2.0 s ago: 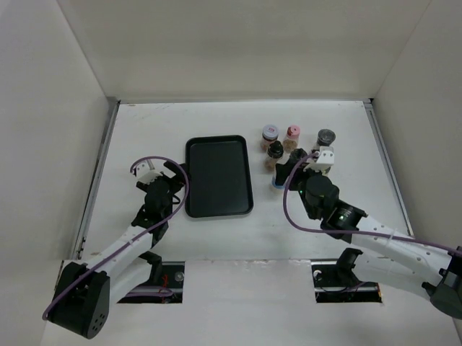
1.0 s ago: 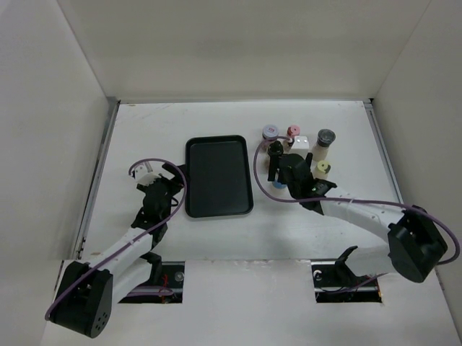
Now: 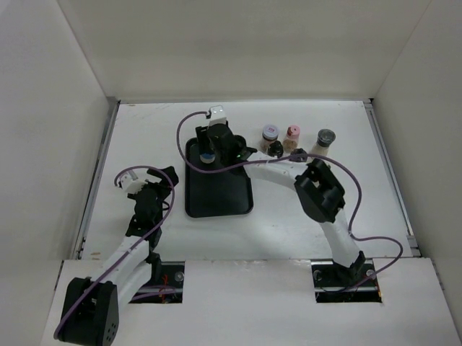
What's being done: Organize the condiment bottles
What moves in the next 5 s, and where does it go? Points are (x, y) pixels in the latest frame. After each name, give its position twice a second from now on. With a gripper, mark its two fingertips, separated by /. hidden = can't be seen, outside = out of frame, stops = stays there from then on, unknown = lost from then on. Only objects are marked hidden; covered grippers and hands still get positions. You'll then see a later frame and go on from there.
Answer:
brown spice bottle with black cap: (274, 155) (274, 155) (274, 155) (274, 155) (274, 155) (274, 155) (229, 143) (225, 146) stops
robot's right gripper: (200, 139)/(215, 135) (187, 139)/(207, 133) (249, 122)/(255, 121) (268, 146)/(286, 146) (266, 145)/(285, 145) (267, 144)/(283, 144) (221, 136)/(236, 133) (216, 140)/(236, 135) (257, 120)/(274, 121) (261, 131)/(281, 132) (262, 138)/(278, 137)

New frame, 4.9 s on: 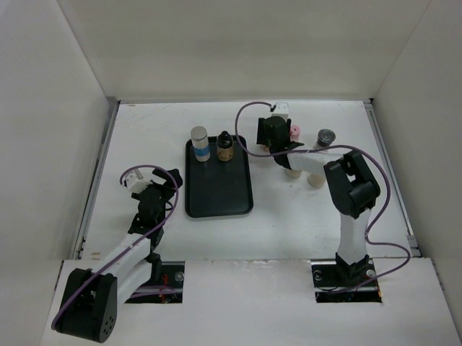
short jar with white lid: (269, 138) (240, 161) (201, 166) (197, 165) stops
pale spice bottle with black cap: (296, 163) (296, 163) (296, 163) (296, 163) (296, 163) (296, 163) (296, 163) (246, 166) (220, 167) stops
robot's right gripper: (262, 133)/(278, 133) (233, 155)/(249, 151) (192, 163)/(208, 157) (198, 157)/(212, 153) (285, 151)/(301, 154) (286, 153)/(307, 158) (291, 151)/(307, 155) (231, 154)/(248, 152) (211, 157)/(227, 154) (232, 140)/(239, 139) (285, 129)/(304, 133)

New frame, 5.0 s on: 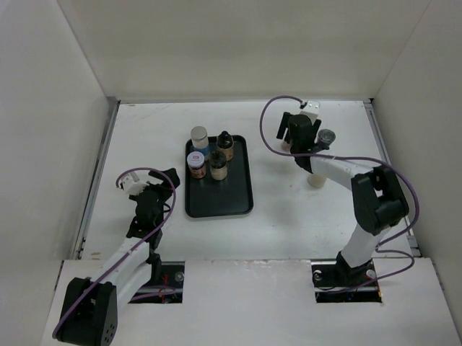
pink-capped bottle: (291, 138) (291, 138) (257, 143) (243, 158) (238, 164) stops
yellow-capped bottle: (320, 174) (320, 174) (320, 174) (320, 174) (320, 174) (320, 174) hidden (260, 170) (224, 185) (205, 192) (204, 192)
robot's right gripper: (284, 127)/(303, 132) (288, 129)/(300, 131) (250, 135)/(263, 134) (233, 157)/(245, 155) (260, 146)/(266, 146) (323, 158)/(343, 169) (317, 159)/(334, 166) (294, 159)/(307, 162) (213, 174)/(226, 171) (190, 183)/(210, 175) (271, 138)/(278, 139)

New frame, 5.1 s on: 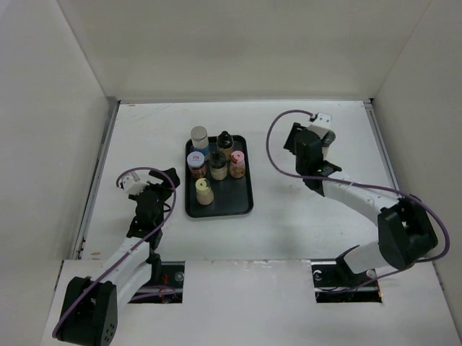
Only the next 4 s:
white grinder with dark grey top: (323, 145) (323, 145) (321, 144) (296, 148) (244, 182) (229, 183) stops
robot's left gripper: (157, 183)/(172, 168) (158, 184)/(174, 169) (158, 183)/(174, 169) (159, 183)/(175, 169) (156, 182)/(172, 168) (154, 186)/(170, 171) (155, 182)/(172, 164) (152, 188)/(171, 170) (152, 191)/(173, 175)
robot's right gripper: (291, 135)/(307, 139) (318, 132)/(339, 141) (316, 130)/(331, 136) (290, 135)/(307, 139) (235, 170)/(252, 167) (216, 175)/(236, 170) (219, 162)/(243, 155) (265, 157)/(286, 155) (285, 149)/(308, 152)

